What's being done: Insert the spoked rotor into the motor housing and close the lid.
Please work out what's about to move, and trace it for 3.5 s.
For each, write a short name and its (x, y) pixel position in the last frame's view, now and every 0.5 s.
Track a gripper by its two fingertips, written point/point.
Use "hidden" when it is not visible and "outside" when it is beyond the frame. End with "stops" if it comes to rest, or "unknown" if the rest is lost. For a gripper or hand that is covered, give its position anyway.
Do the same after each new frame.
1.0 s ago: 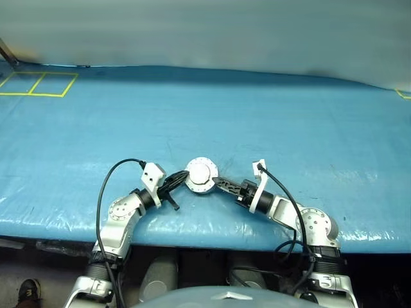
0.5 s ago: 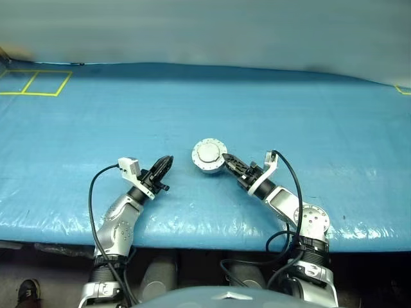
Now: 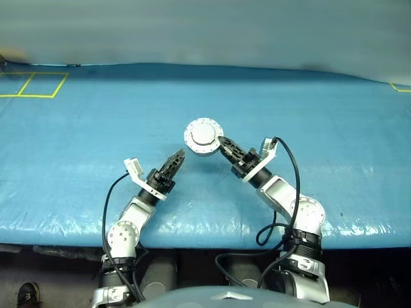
round silver motor housing: (204, 137) (193, 143) (183, 150) (163, 150) (128, 144) (111, 143) (111, 144) (105, 147)
left gripper: (183, 150)/(184, 153) (184, 145)/(184, 152) (185, 141)/(184, 152) (165, 139)/(165, 150) (128, 132)/(129, 142) (106, 127)/(102, 140) (102, 135)/(82, 145) (191, 171)/(173, 151)
right gripper: (218, 137)/(219, 142) (209, 142)/(210, 147) (199, 147)/(201, 152) (201, 147)/(202, 151) (203, 151)/(205, 153) (205, 148)/(210, 149) (213, 142)/(228, 137) (222, 156)/(236, 141)

